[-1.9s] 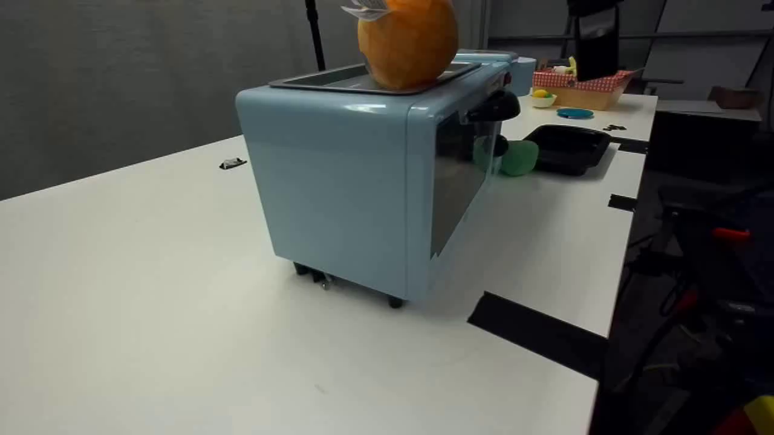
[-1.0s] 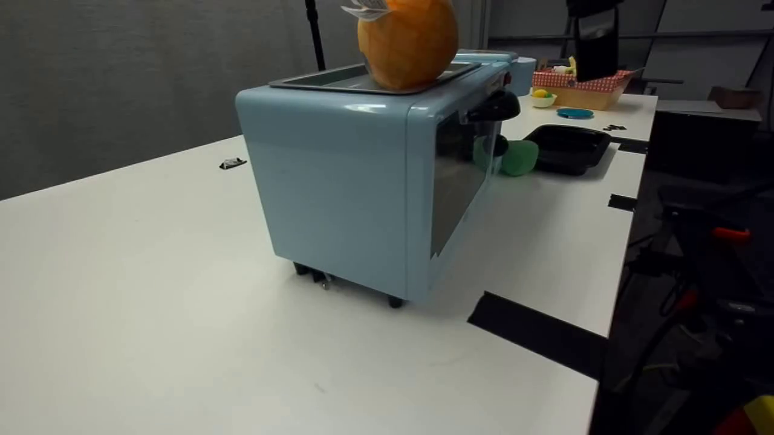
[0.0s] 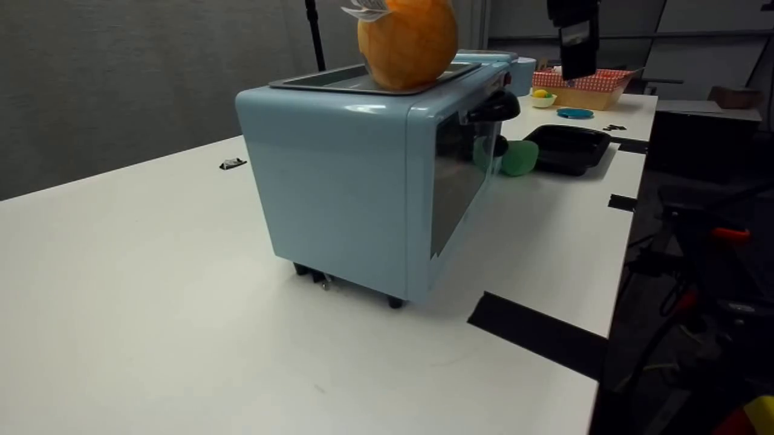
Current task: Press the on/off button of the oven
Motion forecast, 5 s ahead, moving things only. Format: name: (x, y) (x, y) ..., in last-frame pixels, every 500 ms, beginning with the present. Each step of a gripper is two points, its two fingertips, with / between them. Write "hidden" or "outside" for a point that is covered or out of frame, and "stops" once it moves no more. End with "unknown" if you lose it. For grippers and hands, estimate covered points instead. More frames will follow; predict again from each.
gripper: (585, 53)/(580, 75) (585, 54)/(578, 72) (569, 51)/(563, 64) (548, 53)/(555, 68) (537, 63)/(552, 77) (529, 77)/(547, 90) (523, 87)/(529, 92) (531, 93)/(531, 93) (538, 85)/(538, 85) (538, 76)/(538, 76) (534, 73)/(534, 73)

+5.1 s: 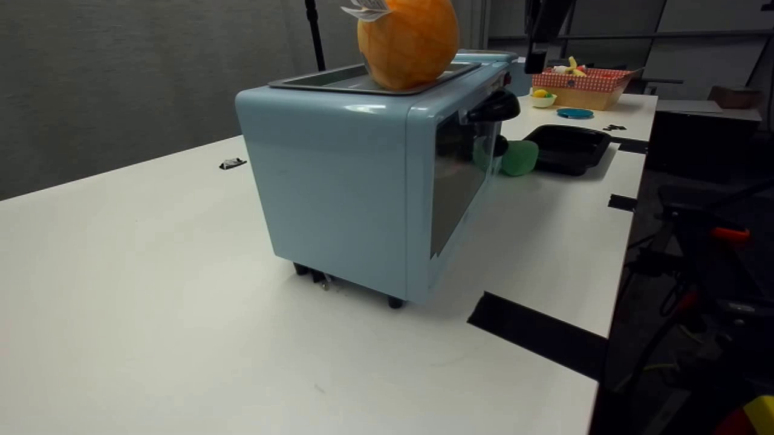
gripper: (532, 72)/(533, 72) (522, 72)/(522, 72) (519, 88)/(519, 88) (516, 86)/(517, 86) (516, 85)/(516, 85) (511, 82)/(511, 82) (501, 73)/(501, 73) (500, 69)/(500, 69) (511, 58)/(511, 58) (502, 43)/(502, 43) (498, 43)/(498, 43)

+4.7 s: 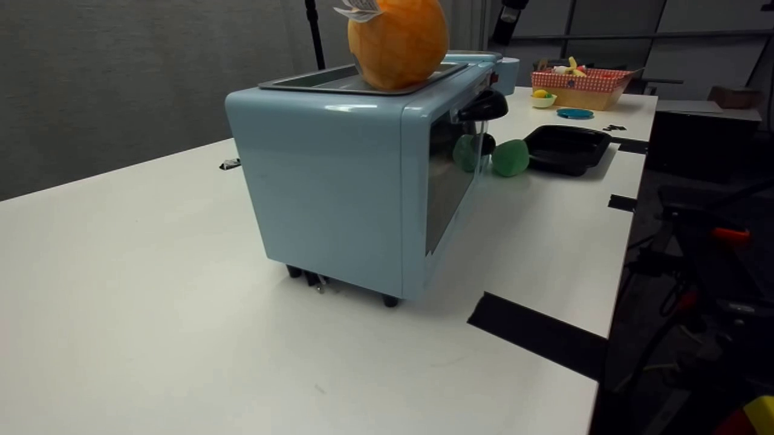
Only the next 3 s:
gripper: (499, 42)/(499, 42) (499, 43)/(499, 43) (503, 37)/(501, 43) (509, 26)/(506, 34) stops

